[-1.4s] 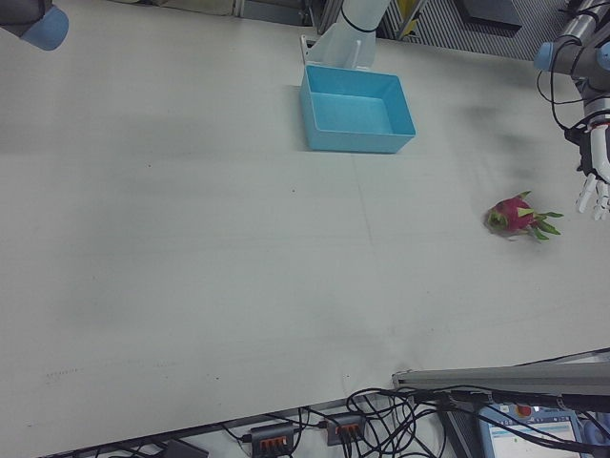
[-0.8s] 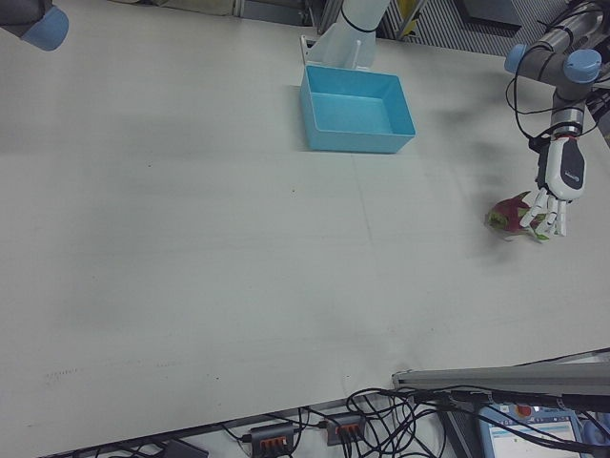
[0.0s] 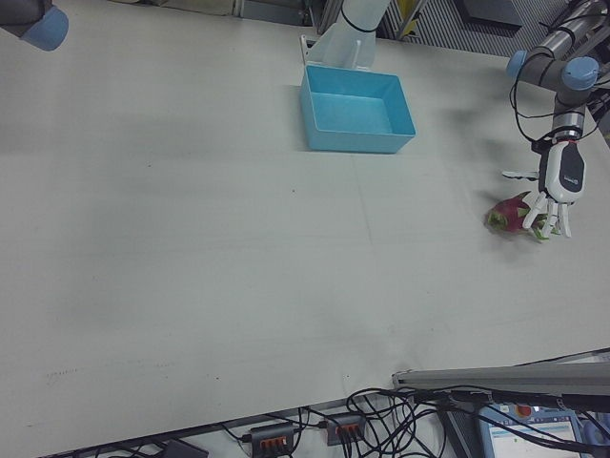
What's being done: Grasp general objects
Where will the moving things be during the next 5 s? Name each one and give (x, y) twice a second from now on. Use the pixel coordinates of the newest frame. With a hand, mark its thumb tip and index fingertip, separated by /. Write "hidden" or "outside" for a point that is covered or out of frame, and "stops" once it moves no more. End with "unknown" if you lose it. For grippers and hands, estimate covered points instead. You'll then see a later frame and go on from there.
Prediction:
white five-fingered robot hand: (502, 174)/(525, 227) (512, 185)/(520, 232) (521, 196)/(515, 237) (524, 203)/(511, 240) (521, 204)/(507, 240) (517, 206)/(503, 240) (515, 205)/(501, 236) (513, 204)/(500, 231) (511, 203)/(498, 226) stops

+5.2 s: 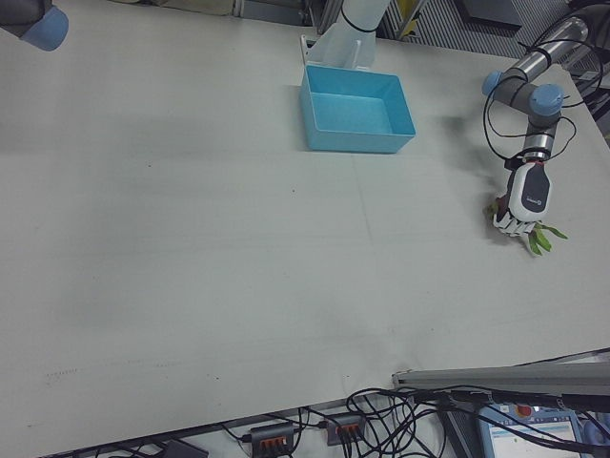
pink dragon fruit: (519, 219) (520, 210) (509, 199) (473, 168) (431, 120) (390, 72) (377, 56) (377, 55) (377, 57) (378, 82) (379, 107)
white five-fingered robot hand: (510, 202)/(497, 224) (511, 193)/(498, 215) (501, 182)/(487, 203) (470, 152)/(456, 167) (436, 106)/(420, 111) (402, 61)/(385, 54) (391, 45)/(369, 28) (390, 42)/(361, 17) (393, 44)/(359, 12) (411, 67)/(385, 40) (429, 91)/(412, 68)

